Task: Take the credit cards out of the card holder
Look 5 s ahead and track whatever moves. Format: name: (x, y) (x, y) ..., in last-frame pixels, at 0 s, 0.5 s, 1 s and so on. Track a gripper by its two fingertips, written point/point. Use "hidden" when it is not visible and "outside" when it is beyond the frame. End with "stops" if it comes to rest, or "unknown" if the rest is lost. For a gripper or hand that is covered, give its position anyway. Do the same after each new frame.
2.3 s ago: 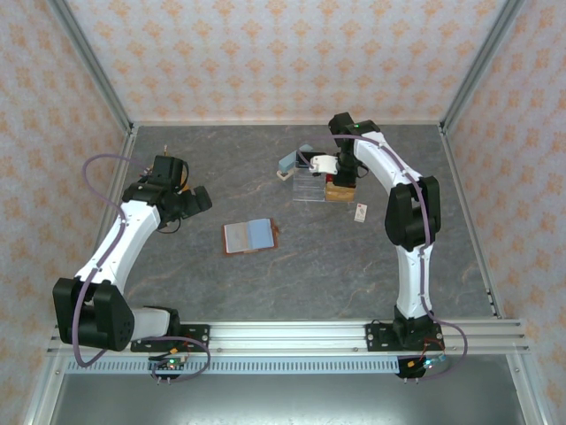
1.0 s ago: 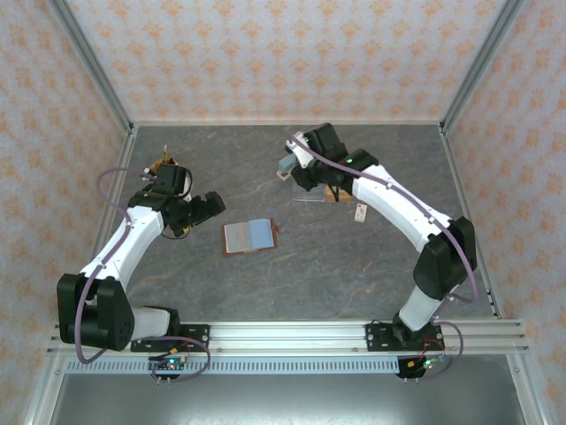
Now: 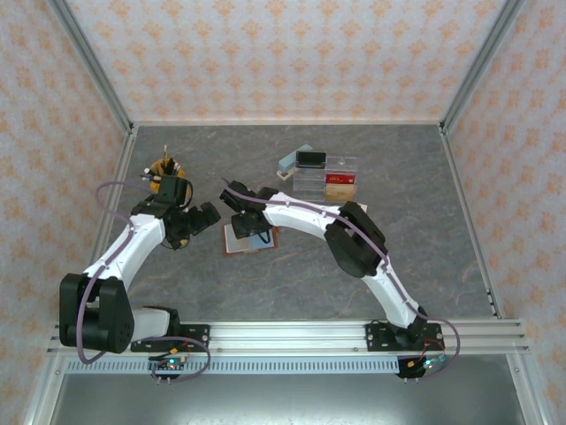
brown leather card holder: (250, 236) (250, 237) (250, 237) (250, 237) (258, 238) (270, 240) stops
gold credit card: (238, 237) (238, 238) (238, 238) (238, 238) (246, 239) (258, 241) (262, 243) stops
robot's left gripper: (188, 237)/(214, 220) (207, 236)/(219, 227) (225, 239)/(231, 235) (231, 234)/(237, 230) (236, 234)/(242, 229) (253, 233)/(258, 229) (277, 230)/(284, 226) (277, 234)/(284, 231) (238, 219)/(246, 213) (231, 231)/(239, 224) (246, 241)/(252, 236)
robot's right gripper: (242, 231)/(255, 227) (247, 232)/(256, 228) (248, 231)/(255, 229) (249, 231)/(254, 230) (251, 232)/(258, 230) (265, 214)/(276, 212) (284, 201)/(296, 201) (285, 201)/(298, 201) (262, 223)/(277, 219) (266, 239)/(277, 235) (268, 239)/(274, 236)

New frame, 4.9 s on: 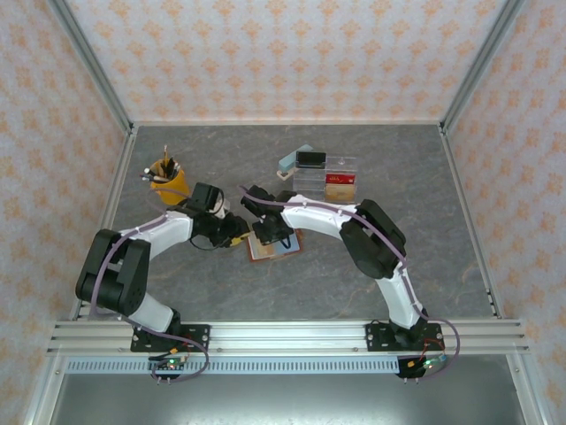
brown leather card holder: (274, 241) (274, 241) (274, 241) (274, 241) (274, 241) (274, 241) (268, 241) (262, 242) stops
gold credit card: (263, 243) (263, 243) (263, 243) (263, 243) (263, 243) (263, 243) (256, 243) (251, 243) (263, 241) stops
robot's left gripper: (243, 238)/(249, 233) (251, 238)/(256, 234) (249, 238)/(255, 234) (250, 237)/(255, 234) (250, 236)/(256, 233) (252, 237)/(258, 233) (252, 230)/(253, 230) (246, 232)/(254, 227) (262, 233)/(271, 227) (254, 230)/(263, 225) (252, 237)/(257, 234)
robot's right gripper: (267, 239)/(274, 236) (269, 238)/(274, 236) (269, 238)/(274, 236) (269, 238)/(274, 237) (269, 238)/(274, 237) (269, 238)/(274, 237) (270, 237)/(279, 235) (268, 217)/(280, 215) (277, 210)/(290, 210) (275, 215)/(284, 214) (271, 228)/(275, 228)

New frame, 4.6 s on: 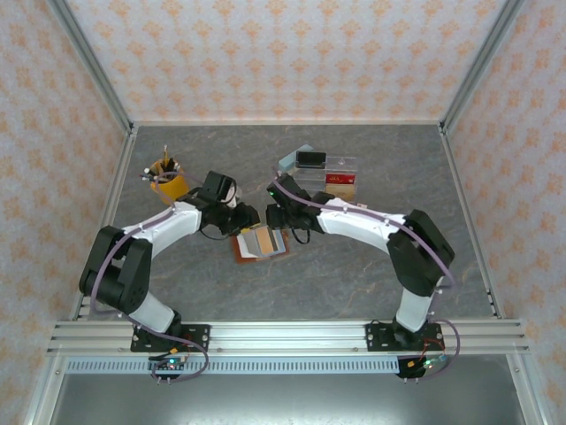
gold credit card: (266, 240) (267, 241) (266, 240) (265, 240) (264, 240) (264, 240) (264, 240) (261, 241) (250, 244) (244, 232) (252, 212)
robot's left gripper: (252, 228)/(259, 223) (253, 237)/(258, 234) (255, 238)/(259, 235) (254, 240)/(257, 238) (251, 239)/(254, 237) (254, 239)/(257, 236) (256, 238)/(257, 237) (252, 238)/(253, 238) (240, 243)/(241, 243) (232, 227)/(233, 227) (245, 208)/(245, 207)
robot's right gripper: (271, 217)/(278, 217) (270, 230)/(275, 229) (270, 233)/(275, 232) (270, 233)/(274, 233) (270, 233)/(274, 232) (269, 232)/(273, 232) (269, 233)/(273, 232) (270, 232)/(274, 232) (270, 231)/(274, 231) (267, 210)/(278, 211) (256, 198)/(267, 203)

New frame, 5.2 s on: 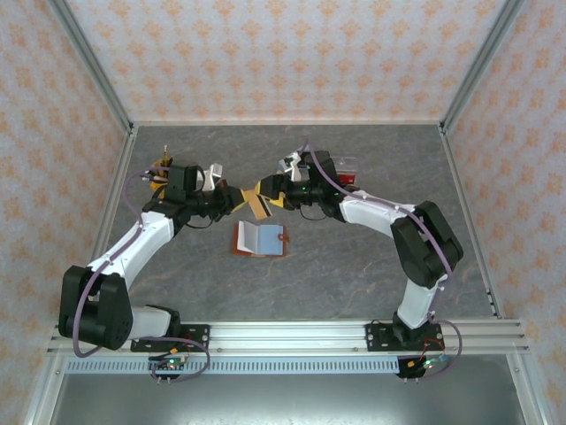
gold credit card: (257, 205) (259, 199) (278, 193) (307, 184) (340, 174) (340, 190) stops
robot's left gripper: (247, 200)/(248, 199) (247, 193)/(248, 193) (232, 198)/(240, 191) (184, 212)/(214, 199) (180, 214)/(211, 201) (181, 214)/(211, 202) (183, 216)/(213, 204) (187, 217)/(217, 206) (194, 220)/(223, 208) (197, 222)/(226, 210) (198, 222)/(226, 210)
robot's right gripper: (255, 192)/(265, 198) (254, 190)/(260, 196) (266, 198)/(266, 198) (317, 161)/(317, 161) (343, 163)/(343, 163) (340, 188)/(340, 188) (341, 189)/(341, 188) (335, 184)/(335, 183) (338, 183)/(338, 182) (340, 186)/(340, 186) (341, 190)/(341, 185)

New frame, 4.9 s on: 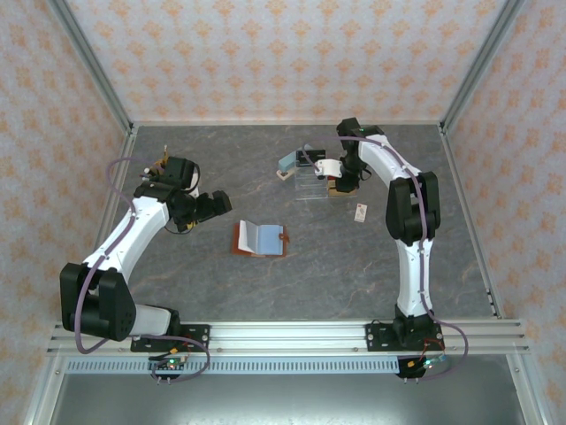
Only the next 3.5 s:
robot's left gripper: (198, 222)/(226, 210) (192, 217)/(221, 204) (170, 205)/(201, 190) (155, 213)/(186, 200) (158, 208)/(190, 201) (169, 202)/(201, 200) (174, 198)/(205, 197) (173, 198)/(204, 196)
robot's right gripper: (341, 190)/(341, 185) (343, 177)/(344, 169) (350, 175)/(377, 154) (381, 191)/(416, 193) (389, 196)/(420, 206) (381, 196)/(412, 202) stops

